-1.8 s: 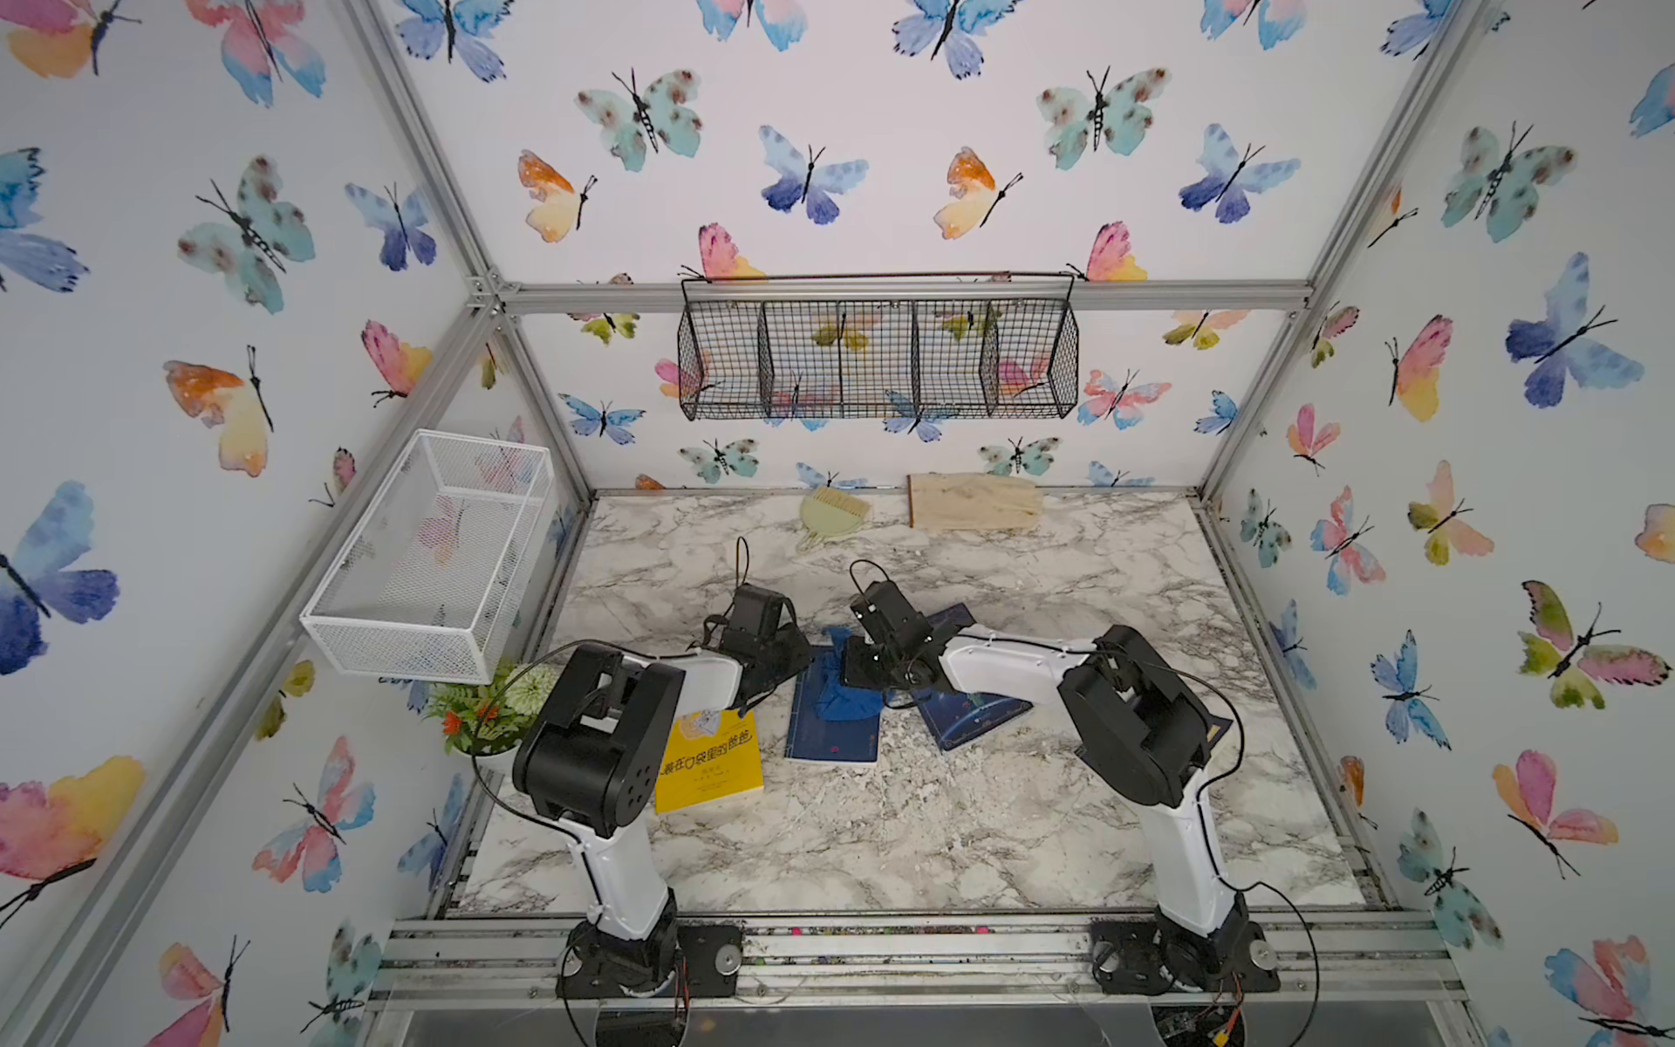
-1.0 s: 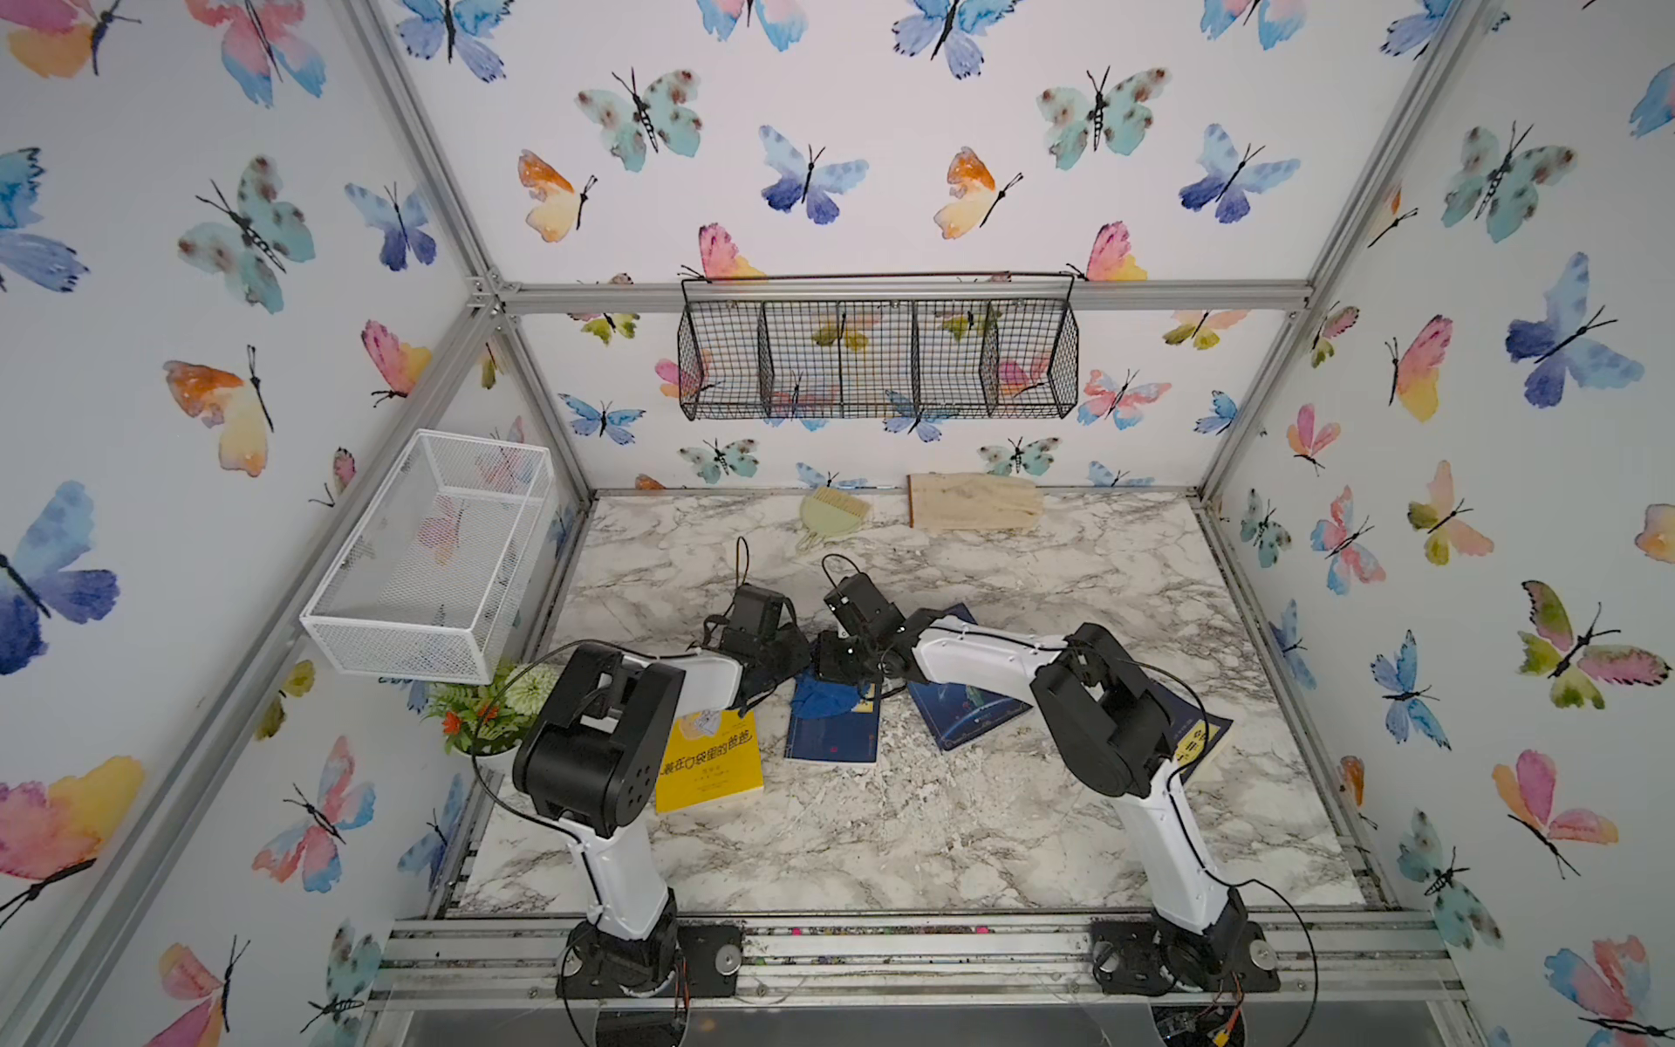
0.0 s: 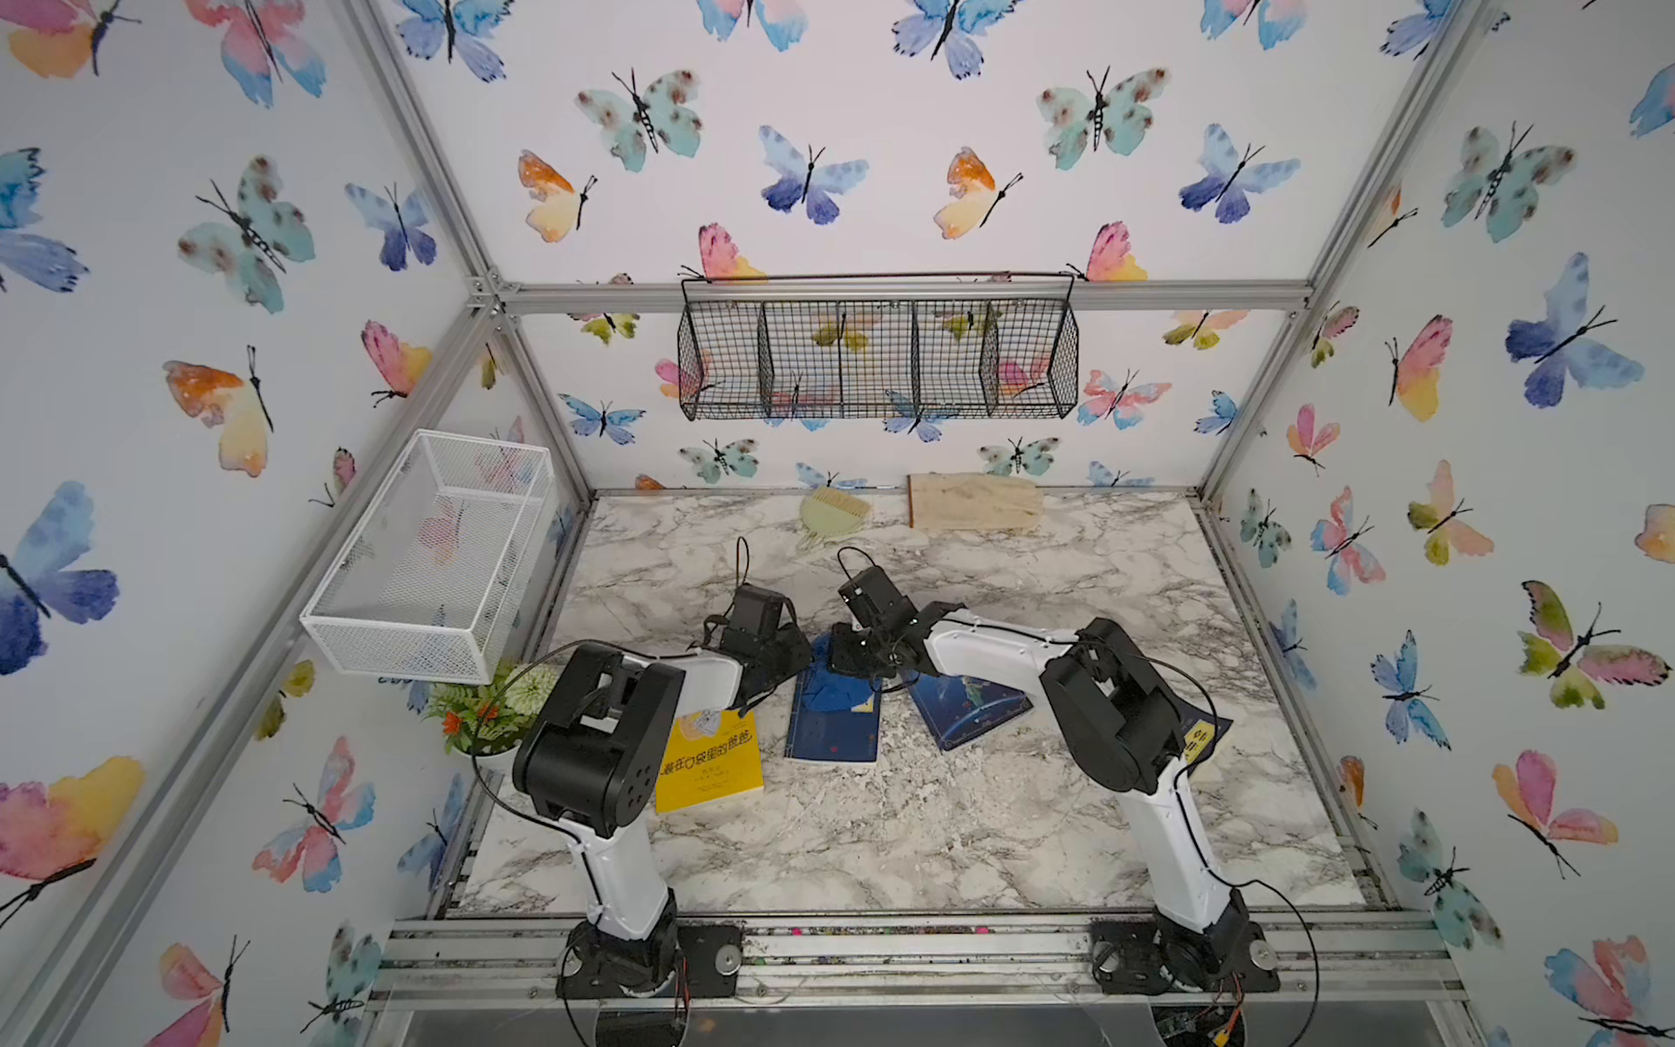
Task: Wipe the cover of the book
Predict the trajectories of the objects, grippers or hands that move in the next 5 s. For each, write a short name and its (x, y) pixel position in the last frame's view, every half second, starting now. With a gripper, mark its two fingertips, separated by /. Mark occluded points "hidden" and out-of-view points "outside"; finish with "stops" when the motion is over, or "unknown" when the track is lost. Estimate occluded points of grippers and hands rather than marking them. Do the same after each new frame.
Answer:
blue cloth: (837, 678) (832, 700) (839, 717) (838, 708) (836, 698) (829, 697) (835, 709) (839, 713) (840, 715) (840, 681) (848, 712)
robot's right gripper: (832, 664)/(834, 664) (827, 712)/(830, 712) (842, 656)/(844, 657) (840, 709)/(842, 709) (845, 664)/(847, 664) (823, 704)/(825, 704) (845, 679)/(847, 679) (836, 686)/(838, 686) (837, 706)/(839, 706) (840, 665)/(842, 665) (857, 699)/(859, 699)

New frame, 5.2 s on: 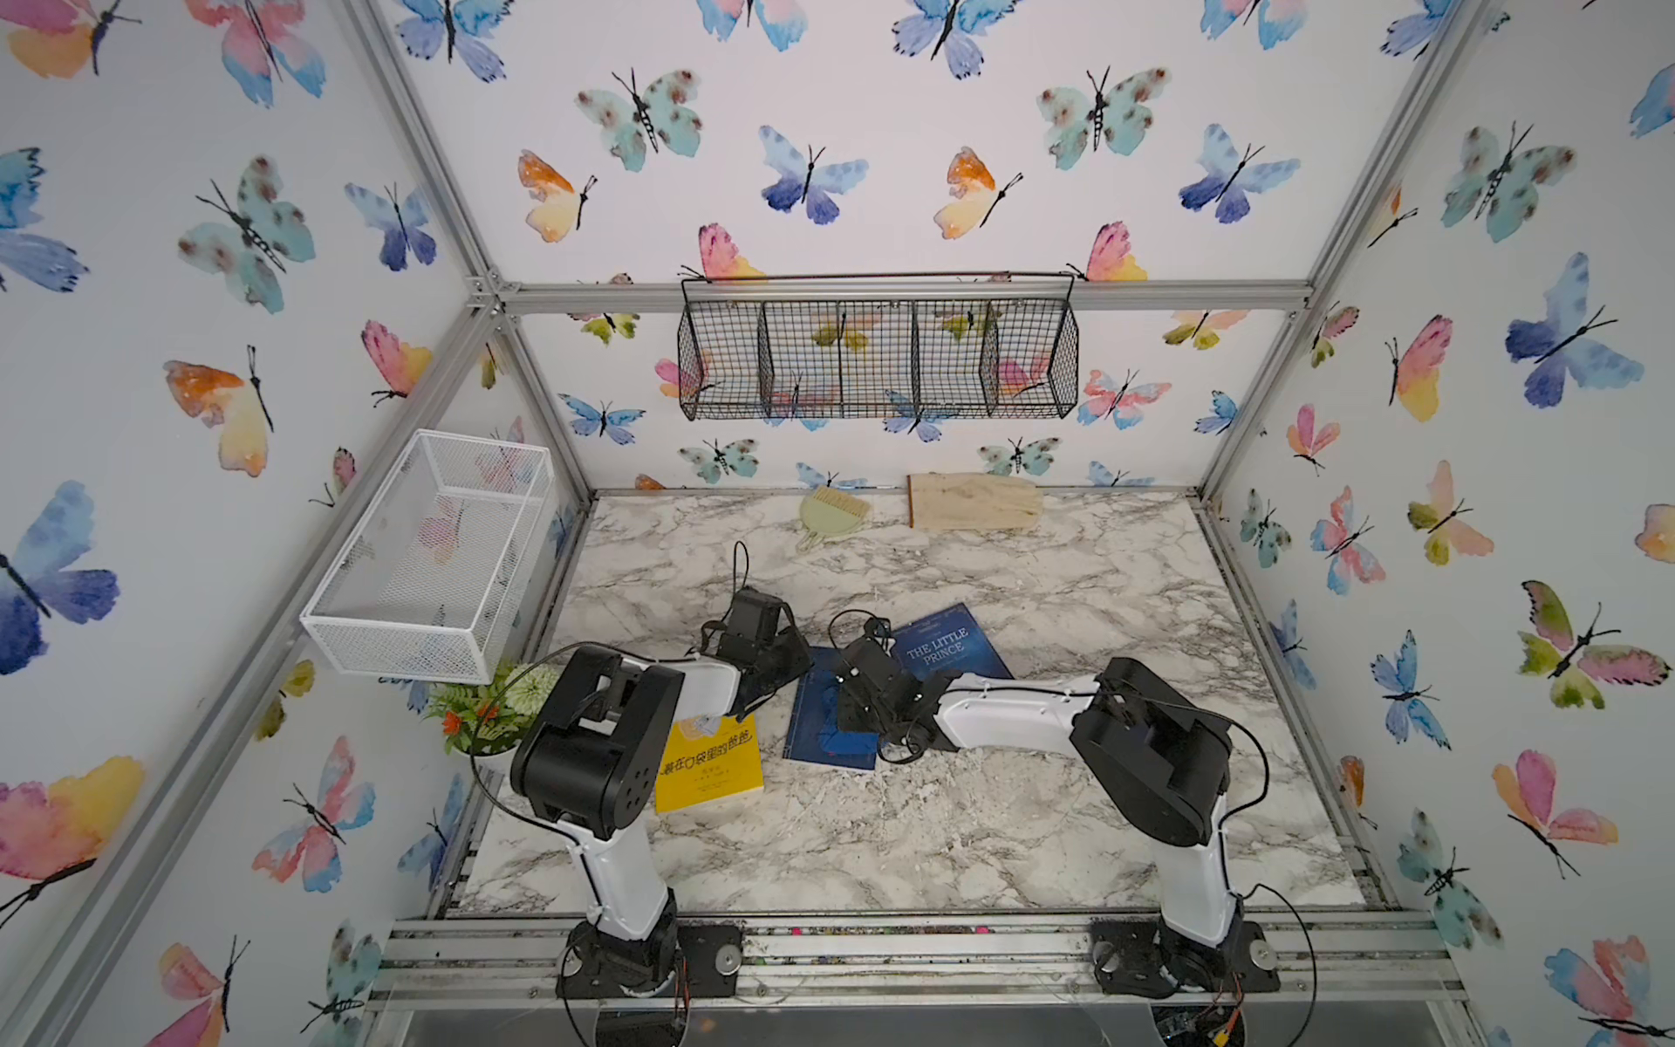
blue cloth: (851, 725) (908, 741) (926, 754) (926, 752) (922, 743) (924, 722) (888, 719) (858, 719) (834, 710) (817, 696) (815, 707)
navy book with yellow label: (835, 707) (835, 707) (835, 707) (835, 707) (841, 705) (874, 694) (891, 694) stops
yellow book: (704, 730) (704, 730) (704, 730) (706, 730) (738, 722) (785, 720) (800, 720) stops
robot's left gripper: (802, 656)/(808, 653) (766, 627)/(806, 608) (633, 720)/(676, 684) (641, 742)/(679, 711) (685, 722)/(714, 700) (736, 722)/(757, 702) (737, 712)/(756, 697) (751, 659)/(768, 648) stops
robot's right gripper: (851, 707)/(853, 707) (905, 715)/(907, 715) (923, 728)/(925, 727) (922, 723)/(924, 723) (915, 713)/(917, 712) (916, 691)/(918, 690) (877, 684)/(879, 684) (857, 702)/(859, 701) (841, 718)/(843, 718) (805, 670)/(807, 670) (825, 717)/(827, 717)

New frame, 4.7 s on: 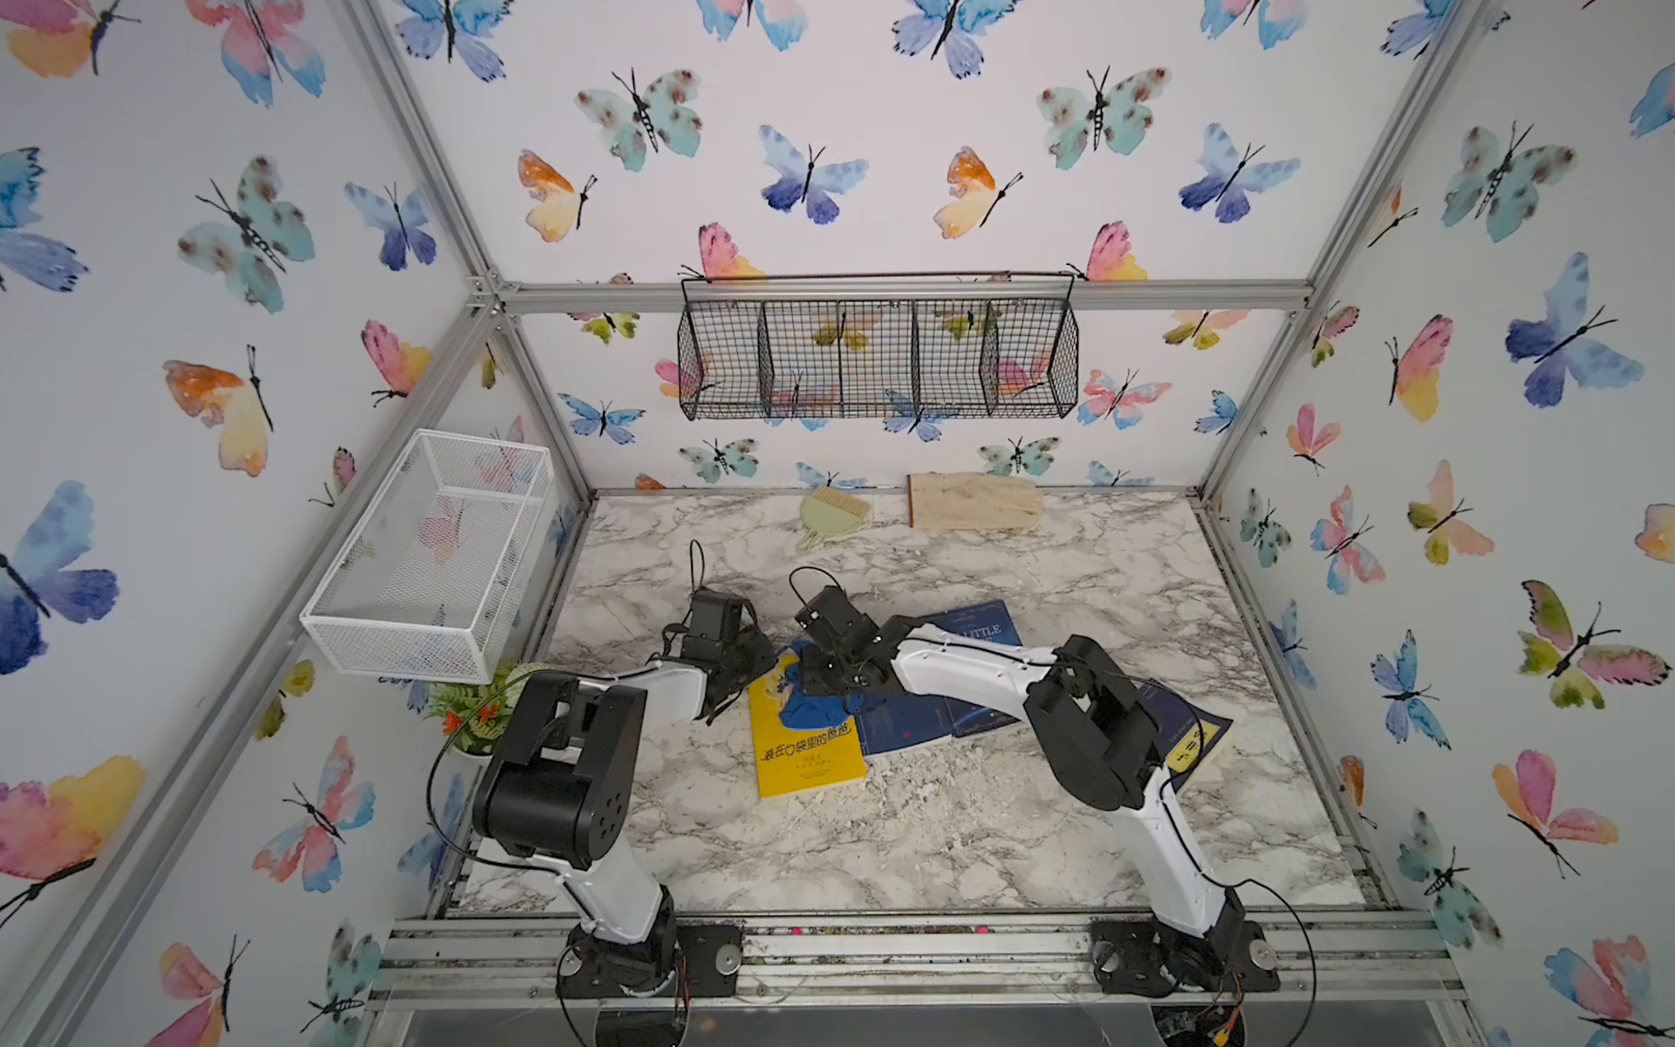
blue cloth: (817, 696) (814, 715) (811, 734) (810, 733) (806, 709) (800, 728) (801, 752) (787, 736) (794, 749) (792, 741) (785, 754)
robot's right gripper: (813, 679)/(815, 679) (816, 700)/(819, 700) (817, 706)/(819, 706) (801, 700)/(803, 700) (819, 733)/(821, 733) (799, 690)/(801, 690) (799, 745)/(801, 745) (784, 710)/(787, 709) (789, 745)/(791, 744) (794, 738)/(797, 737) (781, 734)/(783, 733)

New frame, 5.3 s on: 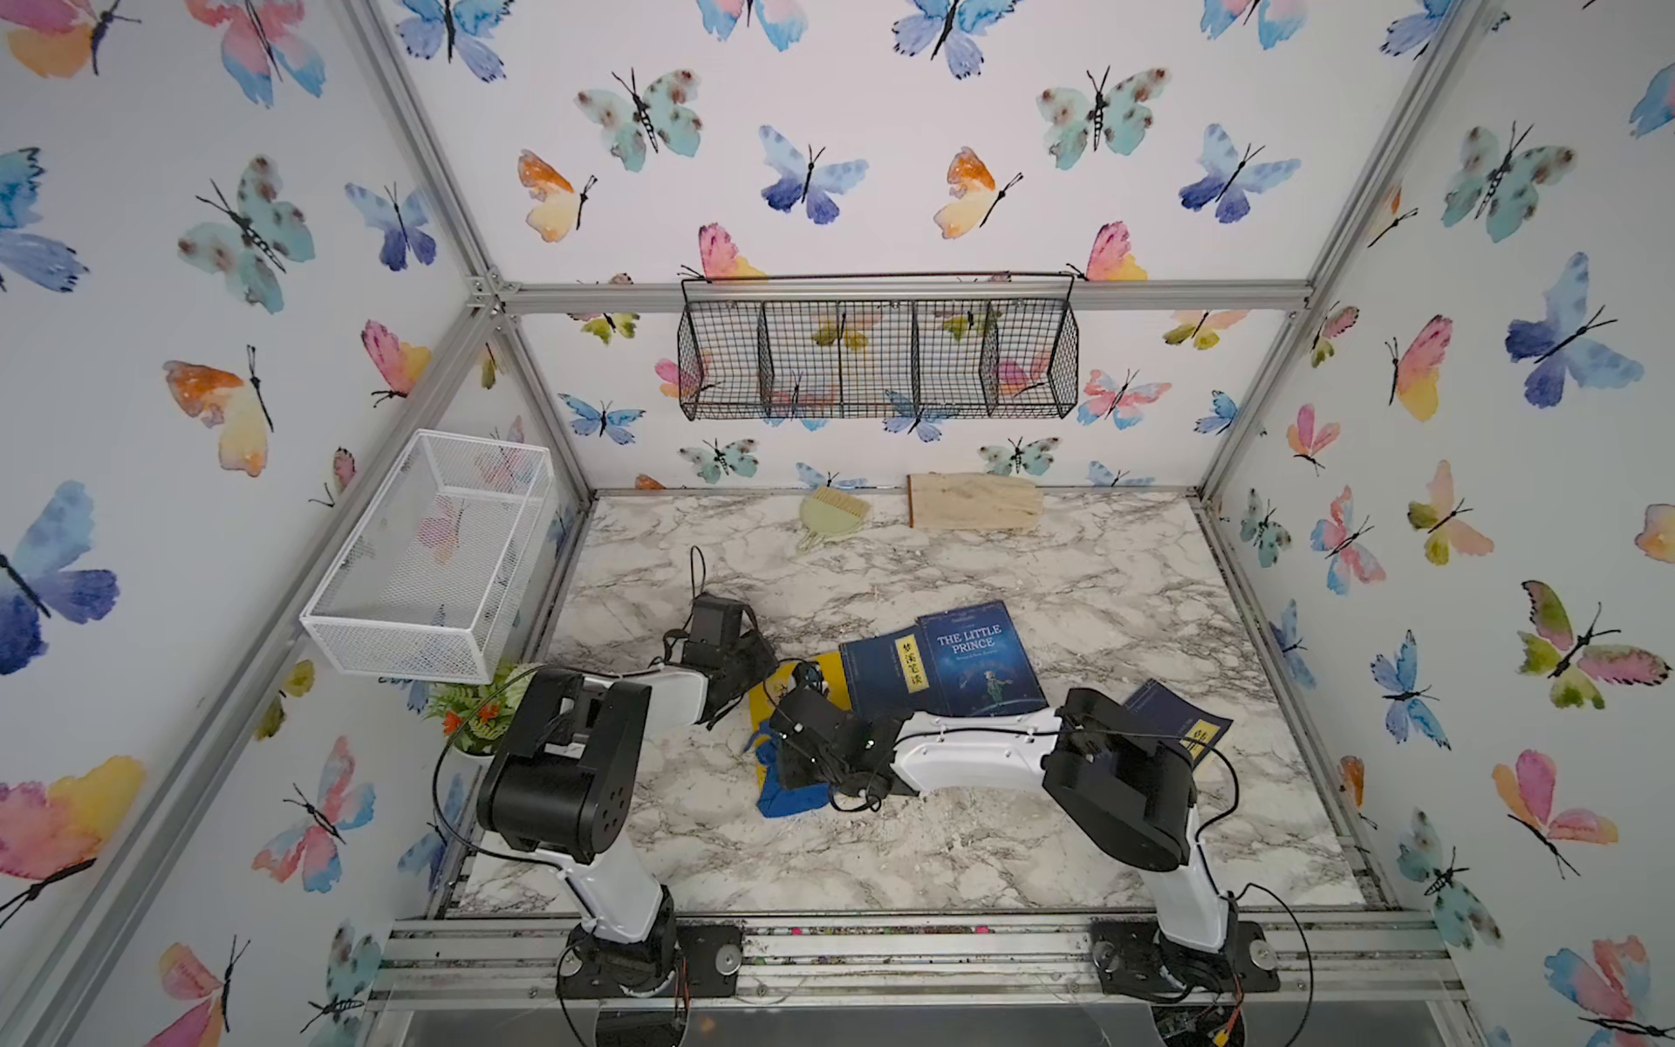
blue cloth: (793, 777) (796, 793) (806, 783) (821, 707) (819, 723) (848, 730) (839, 725) (835, 724) (839, 736) (825, 709) (822, 701)
robot's right gripper: (785, 762)/(787, 762) (795, 771)/(797, 771) (803, 757)/(805, 757) (816, 685)/(818, 685) (822, 710)/(825, 710) (841, 713)/(844, 713) (830, 710)/(832, 710) (835, 706)/(837, 706) (836, 723)/(838, 723) (823, 686)/(825, 686) (825, 690)/(827, 691)

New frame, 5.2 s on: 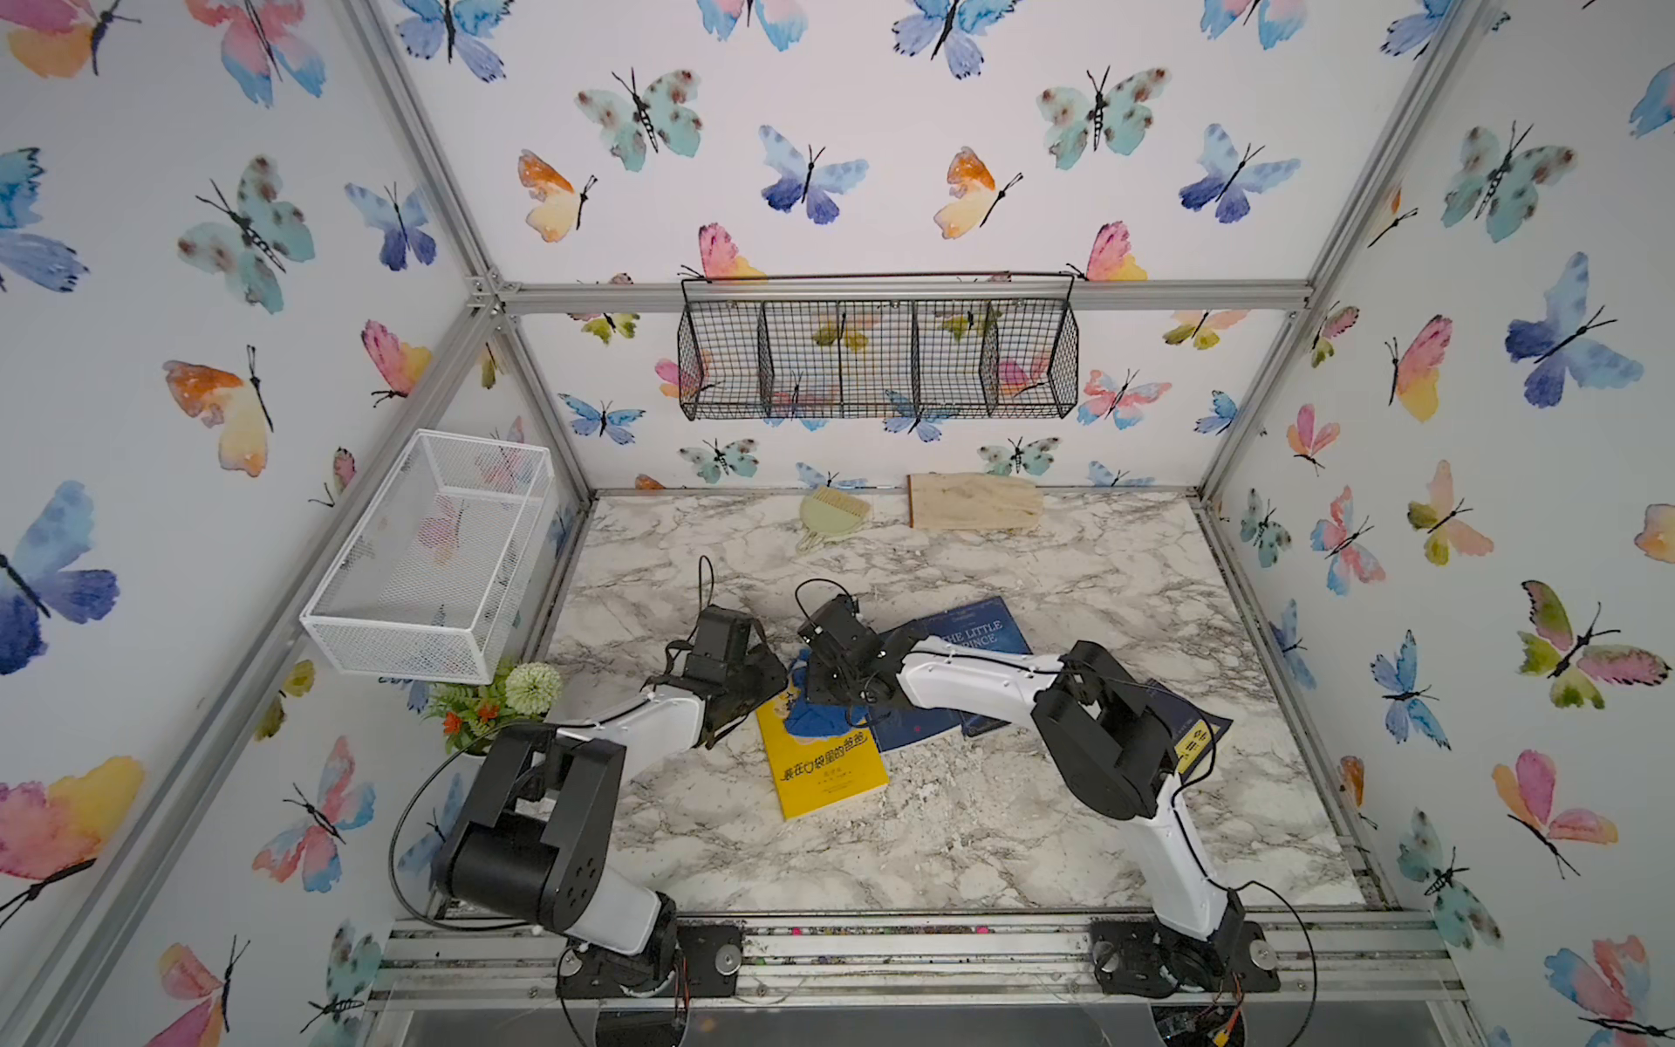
blue cloth: (822, 701) (829, 704) (860, 720) (865, 737) (862, 744) (863, 754) (830, 745) (804, 749) (806, 760) (799, 755) (800, 790)
robot's left gripper: (770, 679)/(785, 669) (765, 676)/(774, 669) (759, 680)/(767, 674) (759, 681)/(767, 675) (741, 672)/(771, 655) (728, 744)/(752, 731) (748, 712)/(756, 707) stops
robot's right gripper: (825, 690)/(827, 690) (825, 688)/(827, 688) (864, 706)/(866, 706) (846, 726)/(849, 726) (851, 723)/(853, 722) (859, 736)/(862, 735) (827, 745)/(829, 744) (795, 724)/(797, 724) (778, 711)/(780, 711) (769, 787)/(771, 787) (784, 795)/(786, 794)

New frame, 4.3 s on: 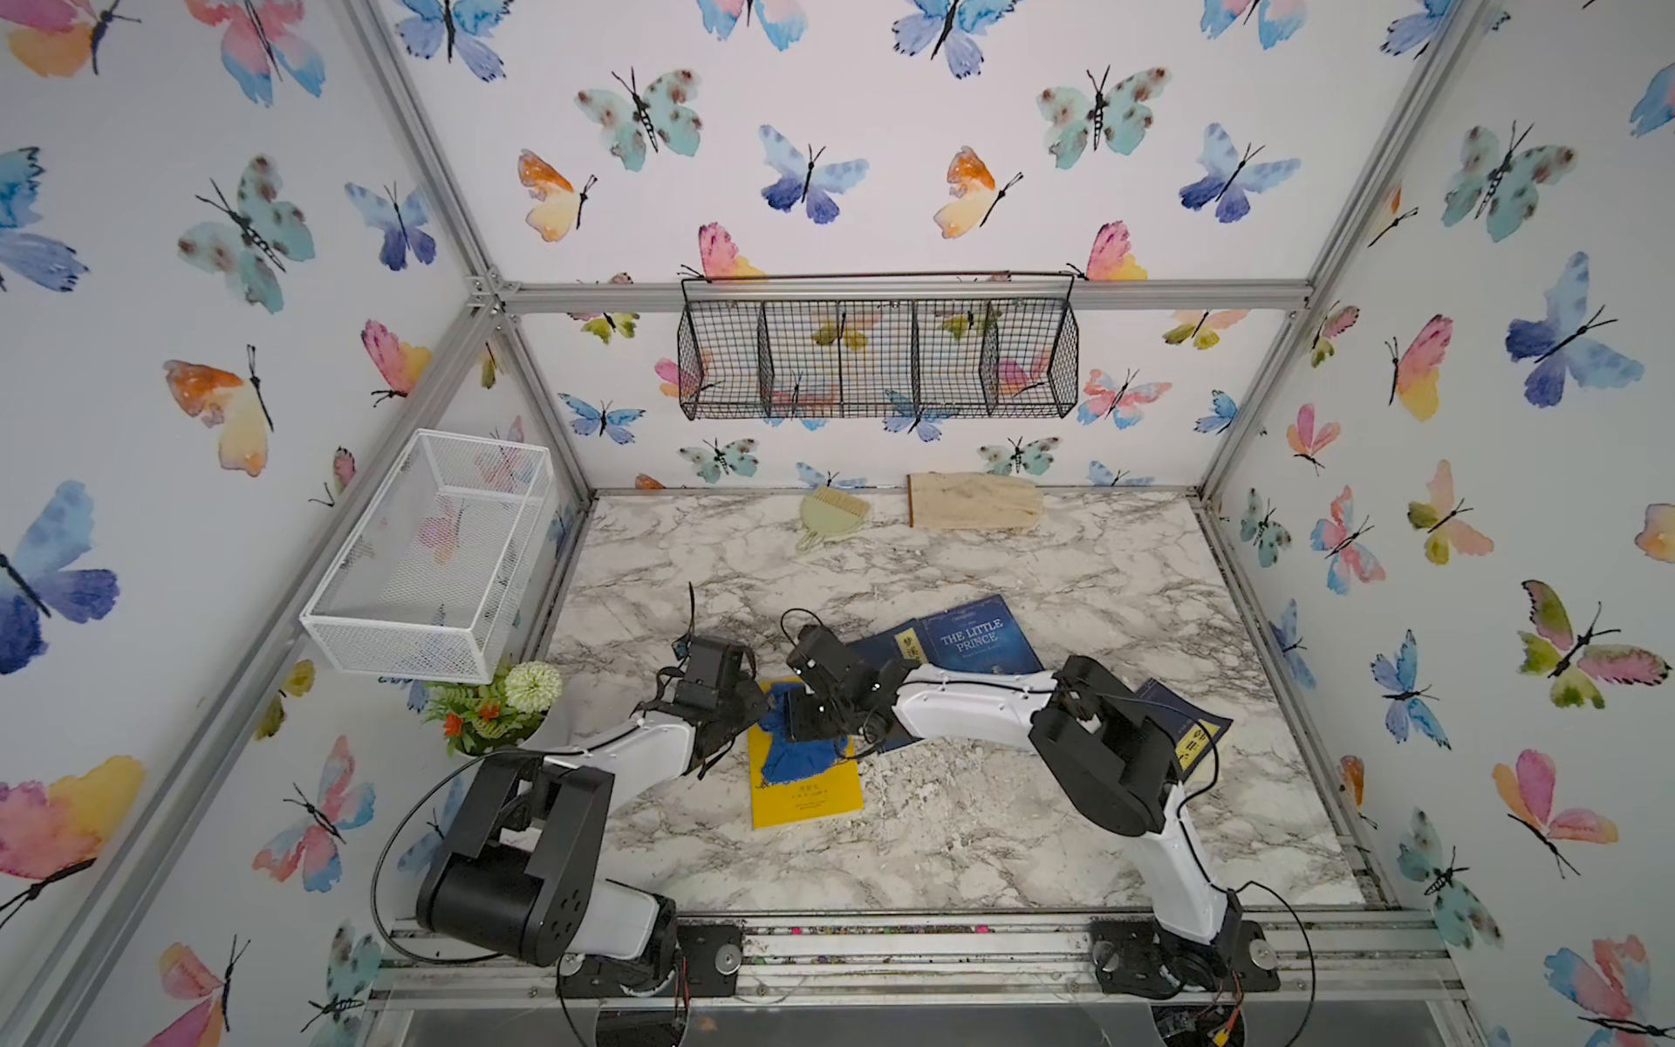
blue cloth: (798, 741) (800, 776) (801, 811) (809, 788) (817, 764) (942, 678) (1025, 633) (1092, 599) (1096, 609) (1100, 619) (1102, 626)
robot's left gripper: (747, 710)/(753, 706) (747, 710)/(752, 706) (748, 709)/(753, 705) (748, 709)/(752, 706) (748, 709)/(752, 706) (746, 717)/(752, 714) (781, 719)/(790, 716) (783, 726)/(800, 720) (848, 704)/(876, 701) (1019, 668)/(1048, 672) (1082, 632)/(1105, 632)
robot's right gripper: (788, 731)/(790, 731) (769, 790)/(771, 790) (794, 791)/(796, 790) (807, 702)/(808, 702) (812, 747)/(814, 747) (930, 647)/(932, 647) (1087, 591)/(1102, 599) (1089, 557)/(1136, 584) (1091, 582)/(1137, 610) (1100, 583)/(1138, 618) (1108, 598)/(1138, 637)

